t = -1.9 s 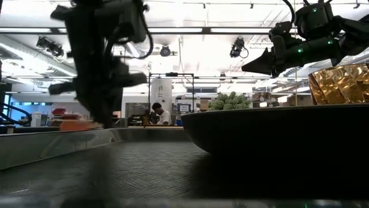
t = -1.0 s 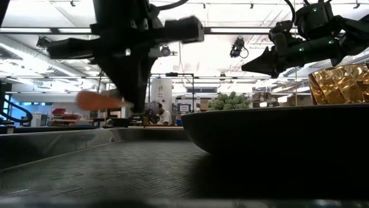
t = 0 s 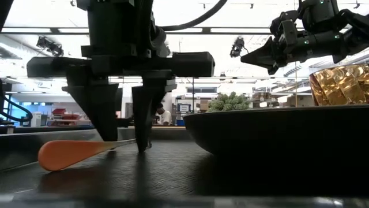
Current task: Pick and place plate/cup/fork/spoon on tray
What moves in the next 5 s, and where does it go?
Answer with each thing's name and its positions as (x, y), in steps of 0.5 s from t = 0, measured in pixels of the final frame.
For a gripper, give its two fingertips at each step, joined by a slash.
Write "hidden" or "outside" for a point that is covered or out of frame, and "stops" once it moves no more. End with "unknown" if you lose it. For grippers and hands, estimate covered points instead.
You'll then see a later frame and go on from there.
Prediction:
orange-handled fork: (95, 149) (98, 148) (98, 148) (114, 155) (115, 155) (115, 155) (115, 155) (115, 155) (115, 155) (118, 155) (127, 155)
robot's left gripper: (116, 147)/(143, 149) (128, 140)/(152, 141) (139, 127)/(160, 126) (159, 126)/(179, 124) (144, 133)/(165, 133) (122, 118)/(139, 119) (118, 127)/(121, 132) (127, 140)/(126, 147) (143, 139)/(157, 142) (138, 145)/(149, 145) (148, 145)/(157, 145)

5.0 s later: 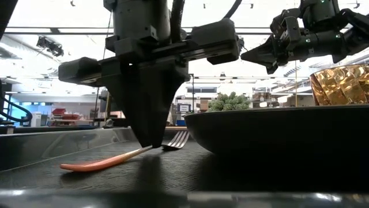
orange-handled fork: (127, 155) (142, 157) (155, 157) (155, 157) (155, 157) (155, 157) (155, 157) (155, 157) (155, 157) (162, 157) (164, 157)
dark deep plate: (281, 134) (281, 134) (281, 134) (281, 134) (286, 134) (293, 134) (296, 134) stops
robot's left gripper: (148, 145)/(157, 145) (155, 145)/(159, 144) (161, 144)/(164, 144) (157, 144)/(171, 142) (164, 129)/(184, 124) (186, 125)/(202, 120) (193, 123)/(209, 118) (139, 117)/(155, 115) (152, 134)/(169, 132) (165, 144)/(182, 141) (166, 144)/(185, 141)

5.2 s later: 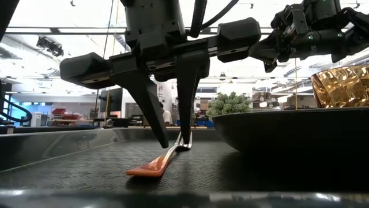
orange-handled fork: (164, 157) (164, 157) (183, 160) (186, 161) (187, 160) (186, 159) (187, 158) (189, 158) (198, 158) stops
dark deep plate: (296, 134) (296, 134) (302, 136) stops
robot's left gripper: (167, 144)/(186, 140) (163, 145)/(184, 141) (175, 159)/(197, 154) (179, 158)/(201, 153) (181, 158)/(202, 153) (176, 156)/(197, 152) (184, 150)/(205, 144) (185, 149)/(206, 144) (192, 148)/(212, 142) (127, 93)/(135, 92) (97, 79)/(98, 79)

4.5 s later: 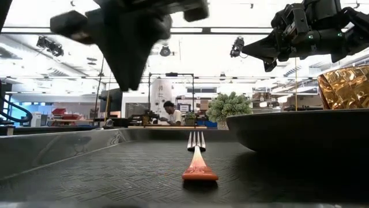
robot's left gripper: (127, 93)/(135, 92) (97, 79)/(98, 79) (68, 101)/(68, 101) (45, 113)/(54, 114) (74, 116)/(85, 116) (65, 115)/(74, 117) (67, 113)/(70, 115) (79, 124)/(84, 123) (75, 127)/(85, 128) (73, 127)/(83, 128) (70, 128)/(79, 129)

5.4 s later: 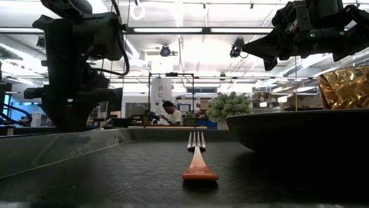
wooden-handled spoon: hidden hidden (58, 130) (92, 107) (129, 107) (111, 127) (104, 142) (104, 159) (92, 158) stops
robot's left gripper: (68, 139)/(79, 141) (67, 143)/(72, 144) (73, 134)/(77, 134) (106, 112)/(111, 111) (142, 113)/(149, 112) (129, 133)/(138, 132) (128, 147)/(137, 147) (130, 152)/(152, 151) (127, 82)/(147, 82) (192, 44)/(201, 45) (193, 46)/(193, 47)
robot's right gripper: (244, 49)/(243, 50) (244, 49)/(243, 49) (244, 49)/(243, 49) (244, 51)/(244, 51) (245, 51)/(244, 51) (245, 50)/(245, 50) (245, 50)/(245, 50) (245, 50)/(245, 50) (245, 49)/(245, 49) (246, 39)/(246, 40) (255, 25)/(255, 25)

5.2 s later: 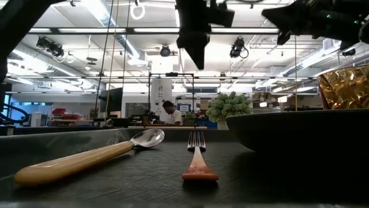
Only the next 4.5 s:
robot's left gripper: (201, 67)/(201, 67) (196, 66)/(196, 66) (175, 42)/(175, 41) (140, 42)/(140, 42) (116, 52)/(116, 52) (111, 49)/(110, 49) (102, 44)/(102, 44) (94, 46)/(92, 45) (93, 50)/(92, 49) (93, 50)/(92, 49)
robot's right gripper: (263, 14)/(263, 14) (288, 11)/(287, 11) (290, 30)/(289, 30) (286, 35)/(286, 35) (288, 32)/(288, 32) (301, 22)/(300, 23) (314, 18)/(314, 19) stops

